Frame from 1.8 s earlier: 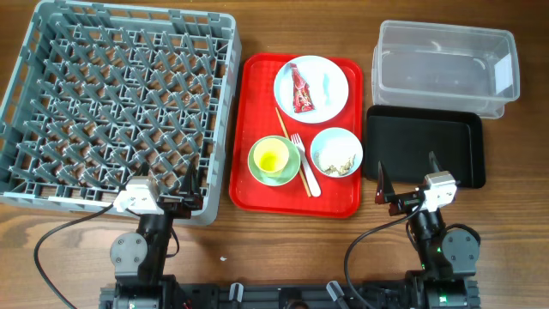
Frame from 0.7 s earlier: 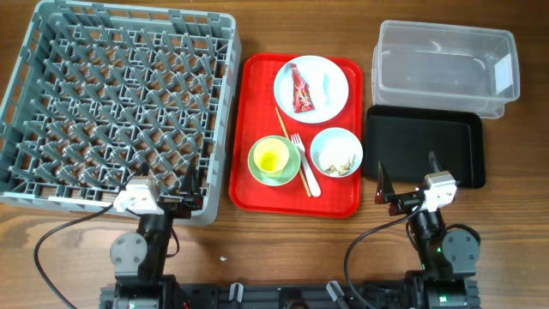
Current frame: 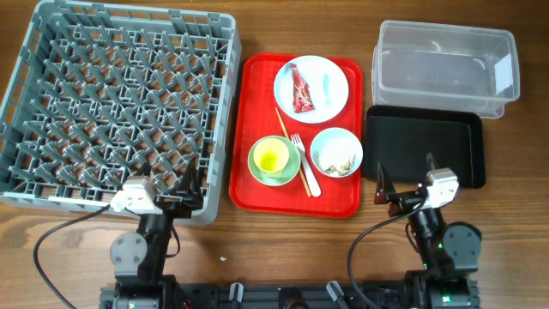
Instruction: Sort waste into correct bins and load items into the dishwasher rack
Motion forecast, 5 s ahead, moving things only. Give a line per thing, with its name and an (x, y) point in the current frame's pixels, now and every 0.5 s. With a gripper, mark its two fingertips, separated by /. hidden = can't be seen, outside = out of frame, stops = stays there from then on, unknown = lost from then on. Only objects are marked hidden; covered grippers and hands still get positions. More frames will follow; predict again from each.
crumpled white napkin: (318, 88) (318, 88) (318, 88) (318, 88) (318, 88) (374, 68) (406, 72) (410, 83) stops
red wrapper: (301, 89) (301, 89) (301, 89) (301, 89) (301, 89) (301, 89) (301, 89) (318, 87) (361, 82) (404, 77) (406, 77)
robot's left gripper: (149, 164)/(190, 162) (138, 150)/(182, 139) (140, 154)/(184, 143) (140, 155)/(184, 144) (141, 157)/(184, 145) (141, 158)/(185, 146) stops
robot's right gripper: (381, 162)/(426, 154) (378, 124)/(422, 120) (368, 116)/(409, 111) (309, 50)/(350, 38) (305, 80)/(330, 81) (378, 36)/(379, 36) (325, 42)/(353, 44) (293, 97)/(314, 97) (316, 90)/(316, 90) (408, 46)/(428, 56) (381, 116)/(417, 124)

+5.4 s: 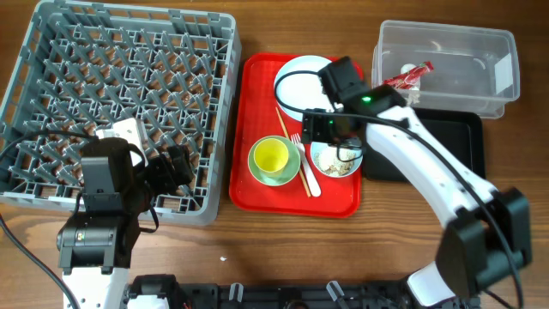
light blue bowl: (336, 152) (336, 148) (336, 144) (366, 132) (397, 128) (412, 125) (415, 118) (381, 98) (322, 93) (309, 110) (310, 113)
rice and food scraps: (337, 160) (338, 156) (339, 152) (371, 143) (395, 148) (402, 152) (408, 151) stops
light blue plate: (311, 89) (311, 89) (311, 89) (311, 89) (311, 89) (311, 89) (311, 89) (311, 89) (311, 89) (311, 107) (312, 110)
robot's right gripper: (305, 133)/(338, 137) (309, 141)/(320, 146) (314, 143)/(315, 143) (356, 111)/(356, 111) (386, 120)/(386, 120) (438, 107)/(438, 107) (420, 118)/(420, 118) (350, 103)/(350, 103) (299, 98)/(299, 97) (292, 133)/(296, 131) (285, 117)/(300, 111)

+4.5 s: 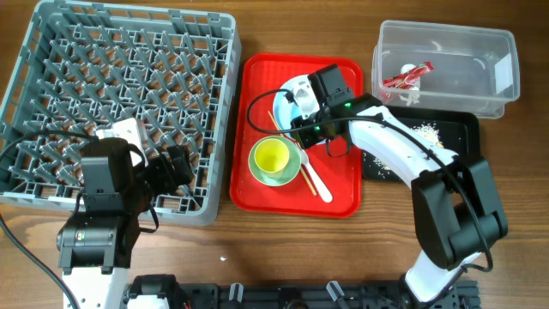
yellow cup: (271, 156) (271, 156) (271, 156) (273, 157) (283, 132) (279, 106) (261, 115) (257, 119) (252, 118) (227, 112) (172, 122)
robot's left gripper: (141, 162)/(185, 150) (141, 162)/(185, 150) (142, 163)/(185, 151) (142, 164)/(185, 151) (147, 157)/(190, 146) (215, 106)/(239, 116) (240, 111)/(246, 137) (247, 115)/(251, 136) (249, 120)/(252, 136) (211, 117)/(225, 119) (130, 134)/(151, 125)
robot's right gripper: (291, 134)/(297, 131) (284, 119)/(300, 113) (282, 154)/(297, 151) (285, 159)/(291, 159) (298, 126)/(298, 126) (283, 110)/(283, 110) (266, 116)/(266, 116) (262, 121)/(262, 121) (260, 120)/(264, 121) (302, 117)/(317, 121) (380, 128)/(407, 131)

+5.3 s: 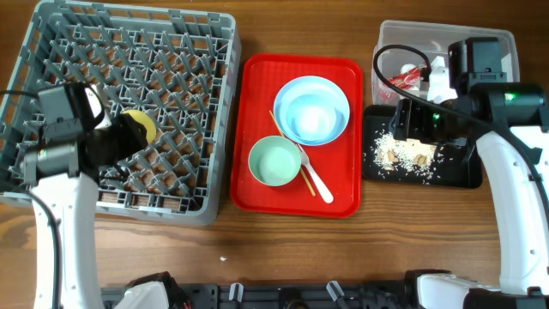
yellow cup: (137, 128) (140, 154) stops
green bowl: (274, 160) (274, 160) (274, 160) (274, 160) (274, 160) (274, 160) (274, 160) hidden (178, 82) (169, 81) (158, 83)
robot's left gripper: (120, 143)/(141, 132) (124, 163)/(144, 152) (115, 162)/(154, 142) (150, 113)/(194, 103) (277, 130)/(315, 146) (291, 168)/(311, 178) (297, 174)/(297, 174) (302, 159)/(302, 159) (217, 87)/(217, 87) (170, 72)/(170, 72) (160, 75)/(160, 75)
robot's right gripper: (391, 126)/(423, 131) (391, 126)/(423, 131) (391, 127)/(423, 132) (384, 126)/(430, 133) (429, 113)/(470, 135) stops

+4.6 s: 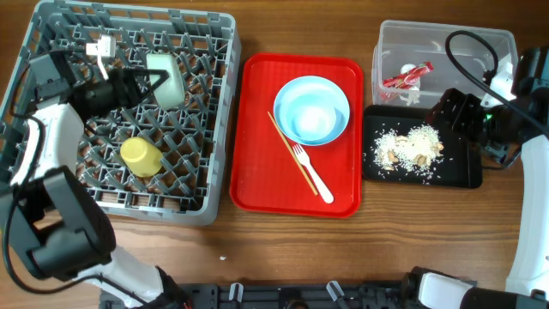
light blue bowl: (311, 114) (311, 114) (311, 114) (311, 114) (311, 114) (311, 114) (311, 114) (311, 114) (311, 114) (312, 113) (254, 73)
green bowl: (166, 81) (155, 84) (144, 86) hidden hidden hidden (145, 99) stops
robot's left gripper: (167, 74)/(167, 74) (160, 75)/(160, 75) (144, 85)/(145, 83) (115, 105)/(119, 87) (135, 83)/(160, 71) (252, 73)/(292, 80) (308, 89)/(347, 103) (319, 122)/(337, 129) (323, 127)/(328, 129) (325, 123)/(325, 123) (292, 60)/(292, 60)

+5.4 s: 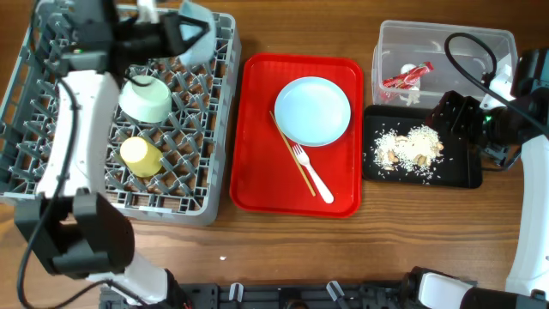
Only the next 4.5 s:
light blue bowl: (196, 33) (181, 41) (190, 49) (190, 50) (188, 49) (186, 47) (182, 49) (173, 61) stops
robot's left gripper: (206, 27)/(206, 27) (183, 36)/(183, 36) (192, 43)/(192, 43) (193, 44)/(193, 44) (189, 41)/(189, 41) (189, 42)/(189, 42) (173, 43)/(175, 39) (138, 45)/(145, 30) (170, 89)/(202, 67) (244, 132)/(288, 125)

